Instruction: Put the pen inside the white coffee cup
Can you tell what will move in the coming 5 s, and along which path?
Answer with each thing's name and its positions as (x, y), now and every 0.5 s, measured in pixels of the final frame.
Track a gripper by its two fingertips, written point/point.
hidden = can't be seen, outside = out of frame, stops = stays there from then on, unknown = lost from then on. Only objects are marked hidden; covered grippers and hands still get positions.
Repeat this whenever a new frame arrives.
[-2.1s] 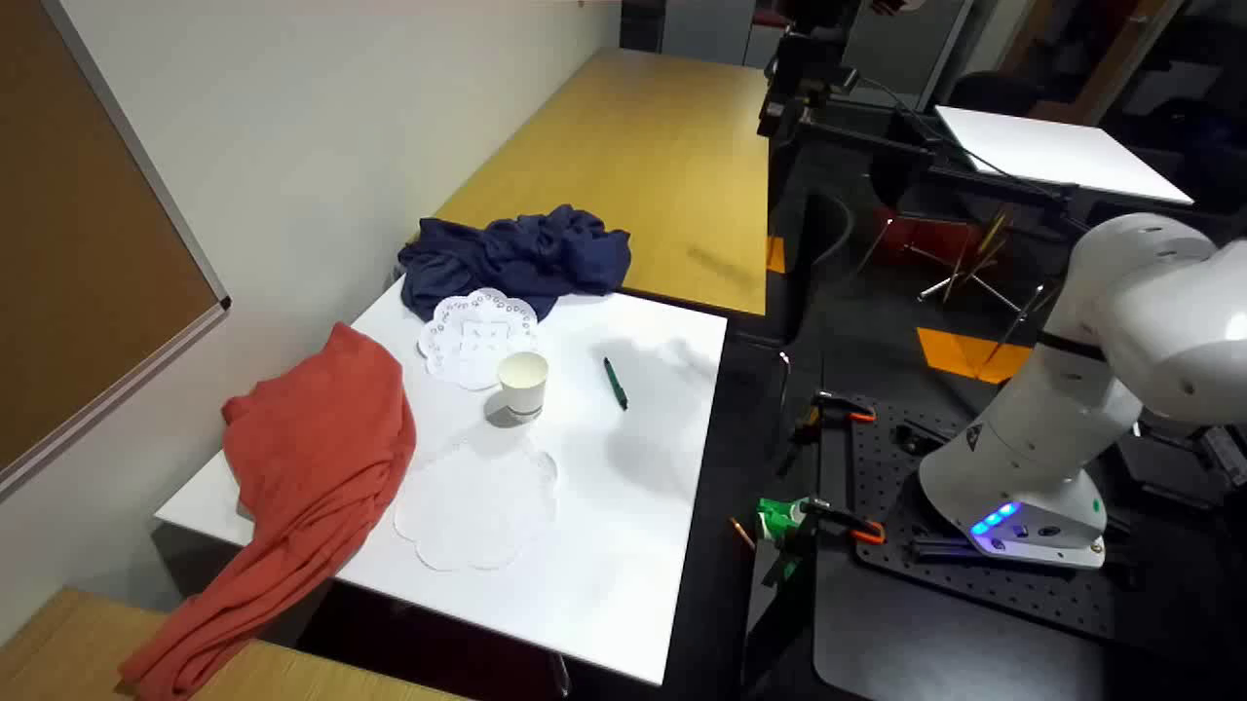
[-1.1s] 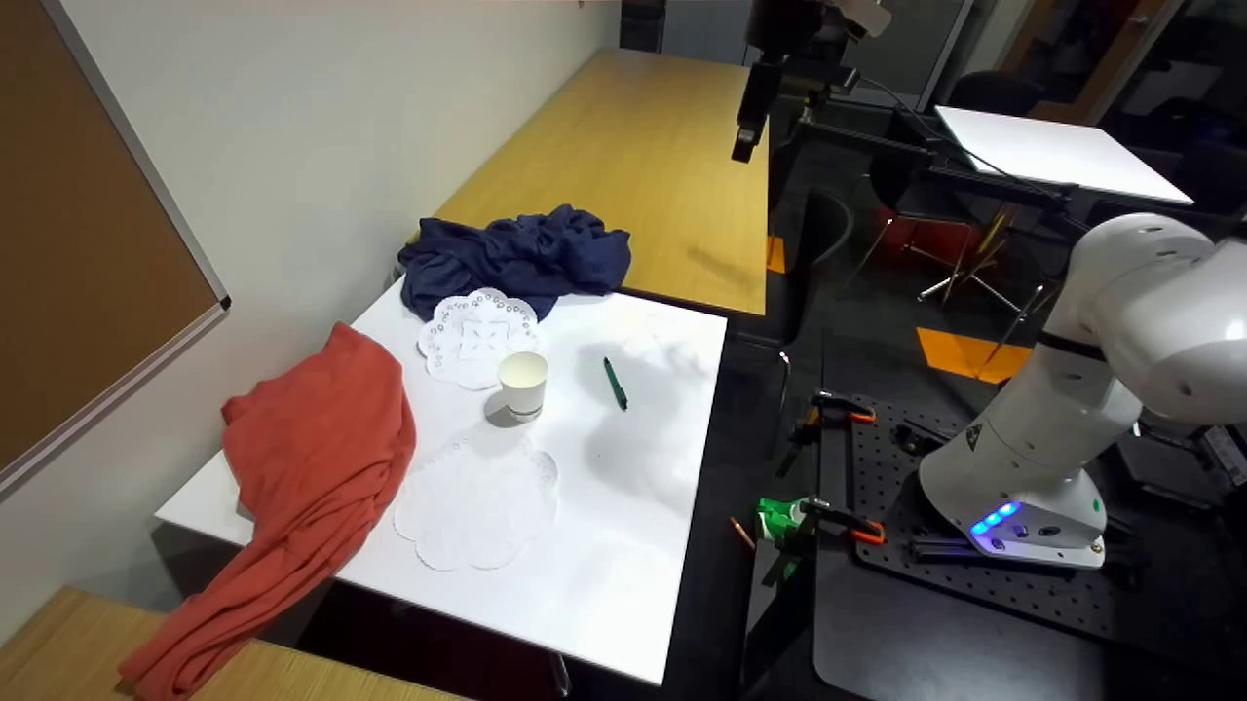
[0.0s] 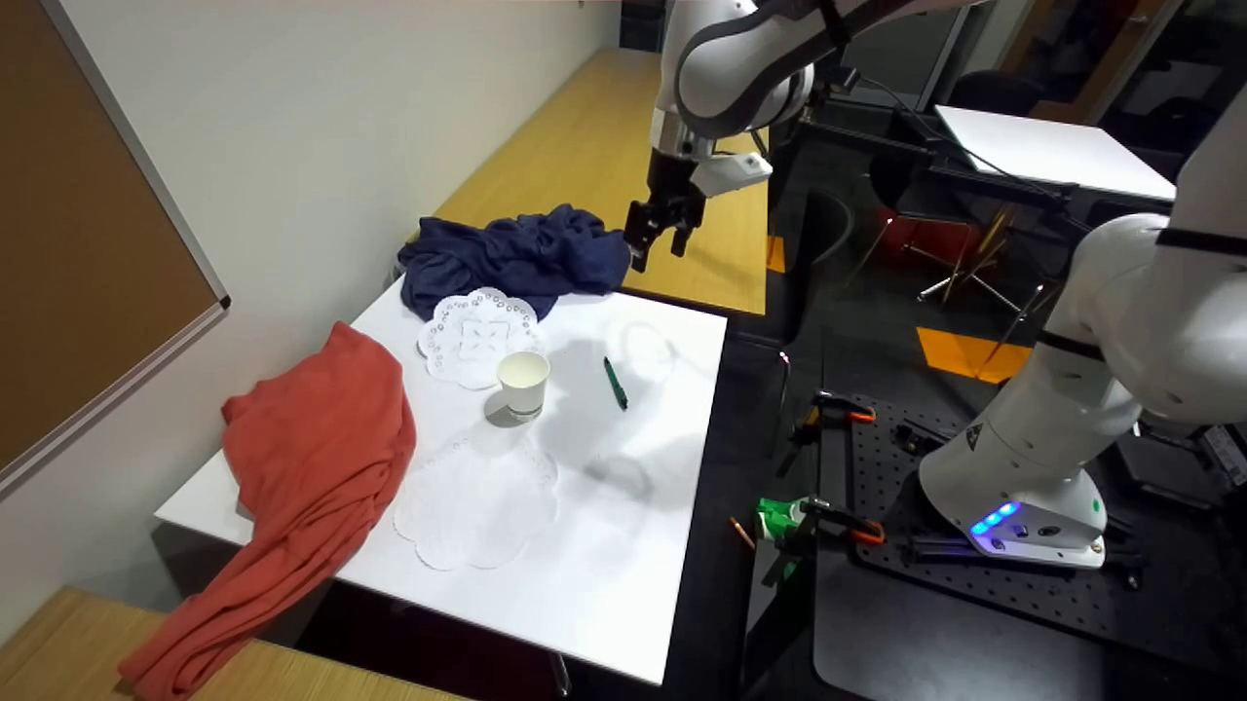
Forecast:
green pen: (616, 384) (616, 384) (616, 384) (616, 384) (616, 384) (616, 384) (616, 384) (616, 384) (618, 384) (601, 360) (592, 337)
gripper: (674, 255)/(639, 269) (653, 293)/(612, 304) (644, 321)/(602, 332) (638, 338)/(597, 348) (635, 349)/(595, 360) (632, 356)/(592, 366) (632, 361)/(592, 371) (623, 367)/(602, 372) (616, 368)/(611, 369) (598, 346)/(593, 347) (585, 301)/(580, 302)

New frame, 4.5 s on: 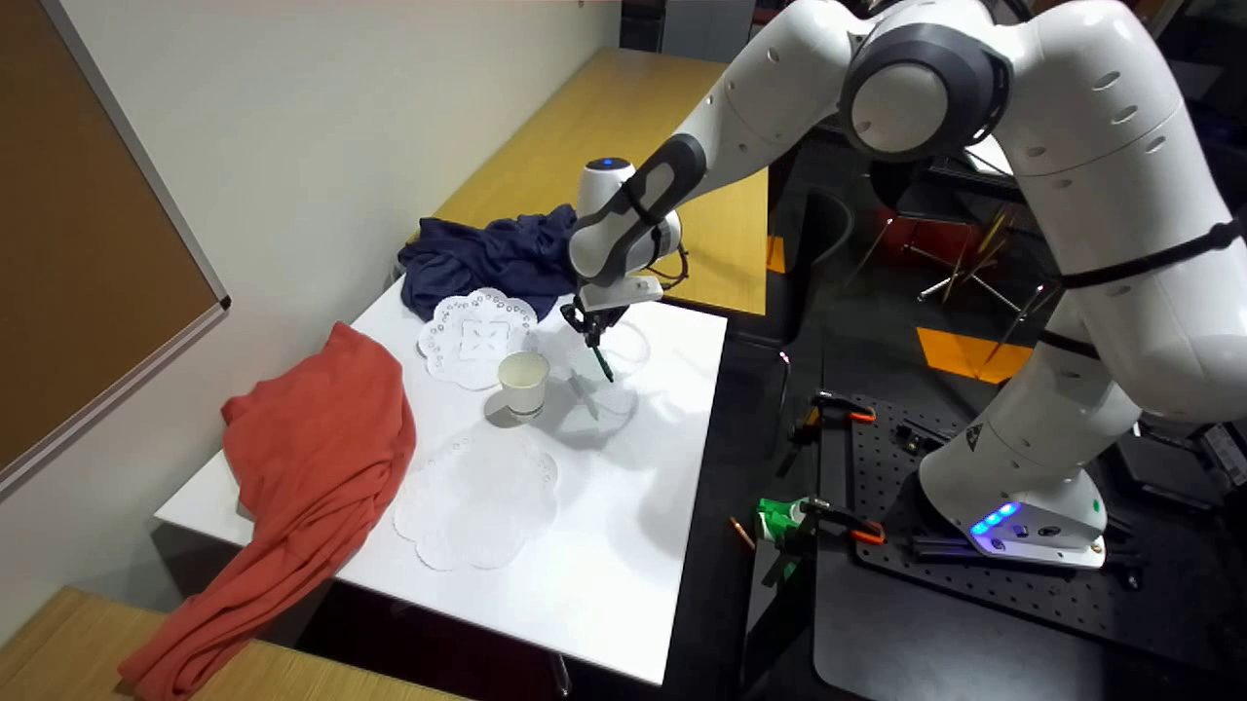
green pen: (600, 358) (592, 335) (583, 312) (575, 295) (563, 300) (552, 305) (546, 308) hidden hidden hidden hidden
gripper: (596, 343)/(591, 344) (585, 298)/(579, 299) (577, 269)/(571, 270) (565, 267)/(558, 268) (557, 266)/(550, 268) (540, 270)/(533, 272) (538, 269)/(531, 271) (545, 251)/(539, 252) (536, 256)/(529, 257) (518, 274)/(511, 275) (512, 292)/(505, 293)

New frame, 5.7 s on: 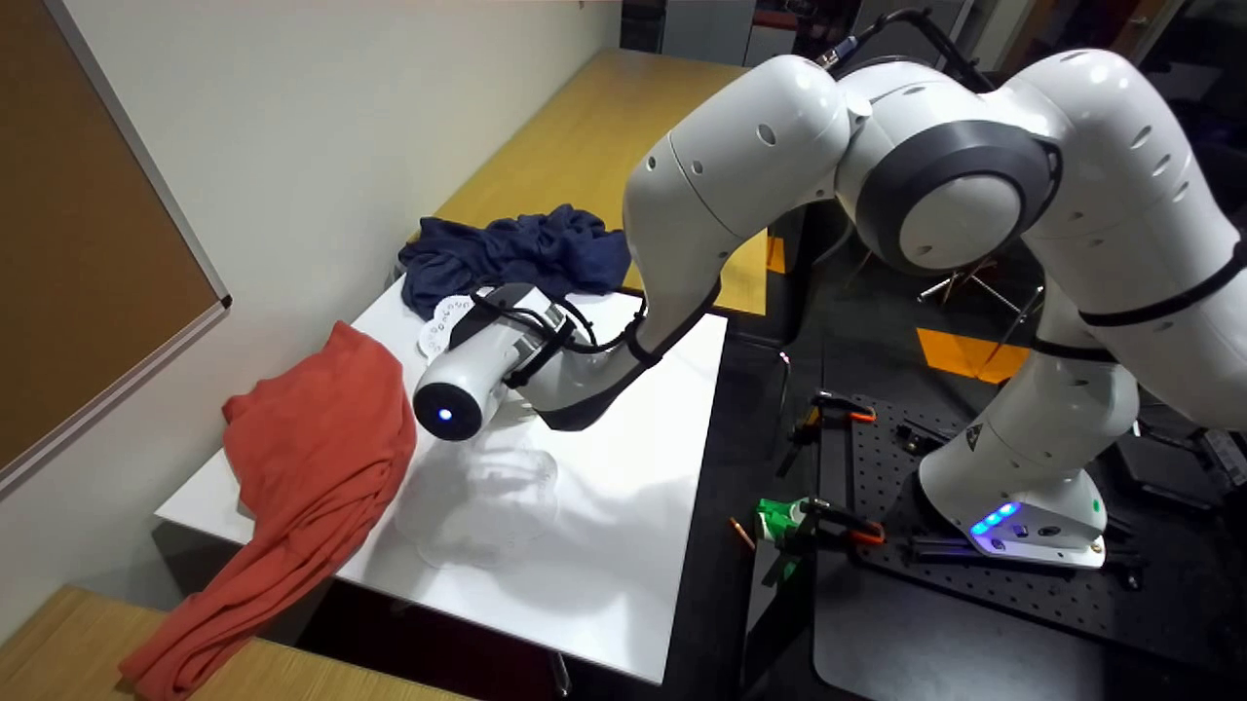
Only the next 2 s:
gripper: (511, 320)/(504, 321) (514, 335)/(507, 337) (518, 343)/(505, 346) (524, 331)/(482, 340) (512, 300)/(458, 307)

